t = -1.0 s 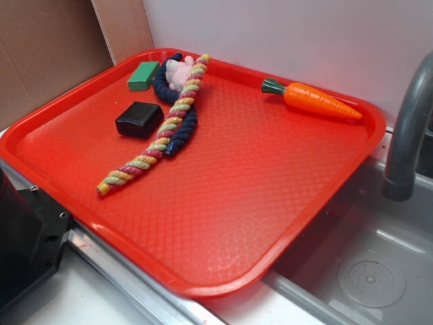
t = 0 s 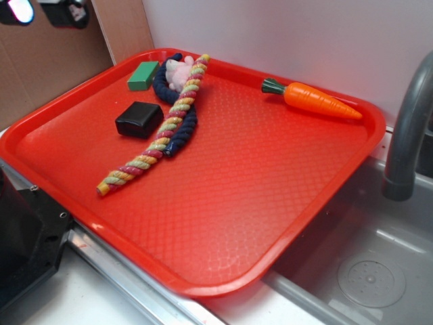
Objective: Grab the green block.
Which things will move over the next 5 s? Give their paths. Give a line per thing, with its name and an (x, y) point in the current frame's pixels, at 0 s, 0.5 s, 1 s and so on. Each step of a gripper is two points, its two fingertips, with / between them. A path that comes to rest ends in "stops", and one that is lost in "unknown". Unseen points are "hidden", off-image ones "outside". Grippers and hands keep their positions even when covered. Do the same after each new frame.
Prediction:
green block: (143, 76) (143, 76) (143, 76) (143, 76) (147, 75) (148, 70) (148, 70) (151, 70) (154, 68) (143, 65) (108, 41)
dark blue rope: (175, 105) (175, 105) (175, 105) (175, 105) (182, 102) (186, 101) (187, 101) stops
pink plush toy: (181, 74) (181, 74) (181, 74) (181, 74) (194, 72) (201, 73) (203, 73) (207, 74) stops
robot's right gripper: (23, 27)/(68, 30) (76, 58)/(115, 55) (85, 62)/(125, 60) (95, 75)/(134, 73) (114, 89)/(149, 89) (133, 85)/(168, 87) (120, 81)/(159, 76) (140, 73)/(179, 68) (141, 76)/(178, 70) (143, 80)/(170, 76) (115, 49)/(143, 46)

